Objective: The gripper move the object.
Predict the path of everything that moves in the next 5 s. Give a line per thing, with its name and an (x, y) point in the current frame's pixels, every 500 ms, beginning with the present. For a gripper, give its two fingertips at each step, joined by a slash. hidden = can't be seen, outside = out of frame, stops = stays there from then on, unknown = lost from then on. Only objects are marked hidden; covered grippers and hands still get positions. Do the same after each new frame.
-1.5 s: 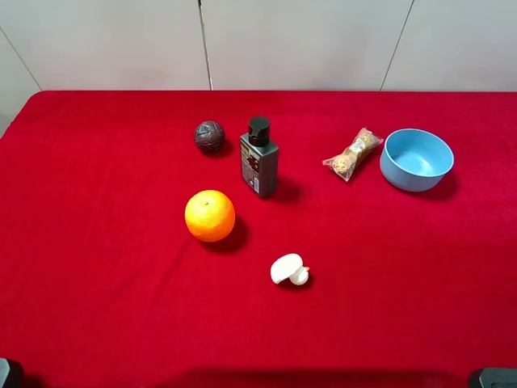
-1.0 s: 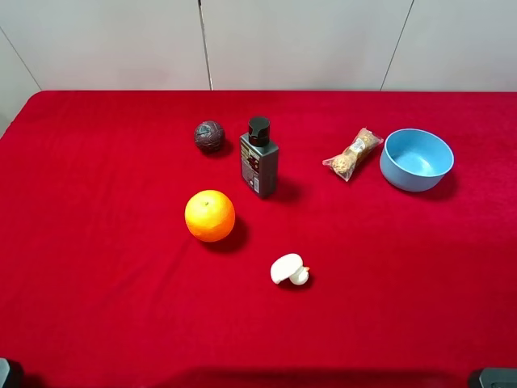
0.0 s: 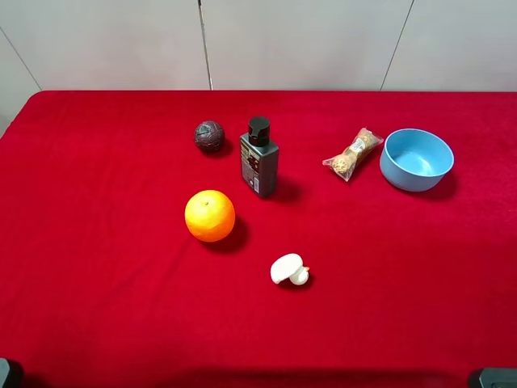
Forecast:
black robot gripper: outside outside outside (136, 167)/(139, 171) (205, 186)/(208, 189) (259, 210)/(263, 213) (279, 244)/(288, 253) (281, 247)/(299, 270) (276, 245)/(302, 280) (274, 249)/(299, 287) (276, 255)/(296, 287)

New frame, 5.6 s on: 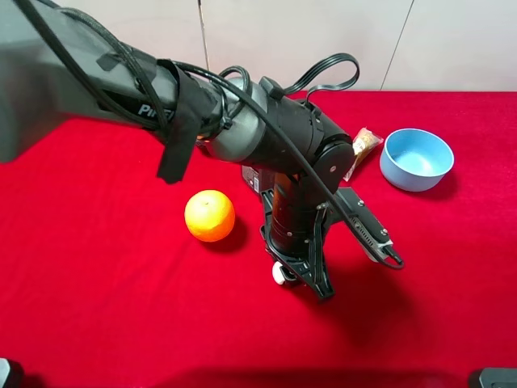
white toy duck: (289, 270) (294, 264) (301, 250) (305, 229) (315, 199) (289, 153) (256, 105) (211, 79) (172, 68) (163, 88) (165, 101)
black robot gripper: (279, 264)/(291, 282) (285, 258)/(297, 277) (291, 245)/(305, 265) (295, 225)/(312, 245) (305, 196)/(324, 216) (278, 153)/(300, 169) (245, 107)/(268, 120) (198, 82)/(222, 92) (158, 71)/(182, 80) (151, 90)/(172, 99) (154, 104)/(174, 112)

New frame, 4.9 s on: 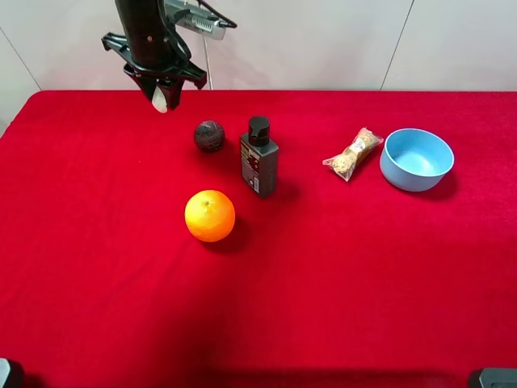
white toy duck: (165, 99) (167, 116) (171, 129) (173, 132) stops
black robot gripper: (153, 101)/(174, 109) (156, 119)/(175, 127) (158, 133)/(178, 140) (156, 136)/(180, 144) (154, 139)/(182, 149) (148, 131)/(180, 144) (145, 125)/(188, 138) (142, 118)/(197, 133) (131, 92)/(189, 105) (112, 49)/(178, 61) (74, 16)/(151, 29)

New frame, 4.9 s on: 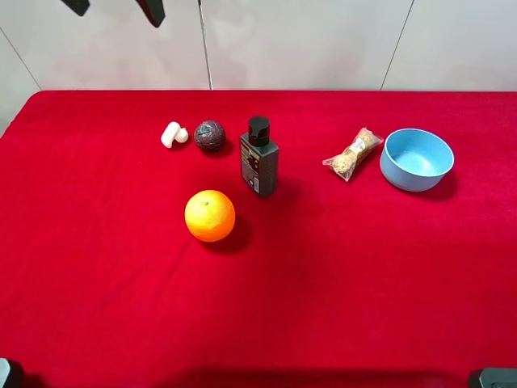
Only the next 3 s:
black robot gripper: (82, 15)/(158, 27) (31, 24)/(114, 40) (0, 68)/(61, 73) (0, 101)/(10, 107) outside outside outside

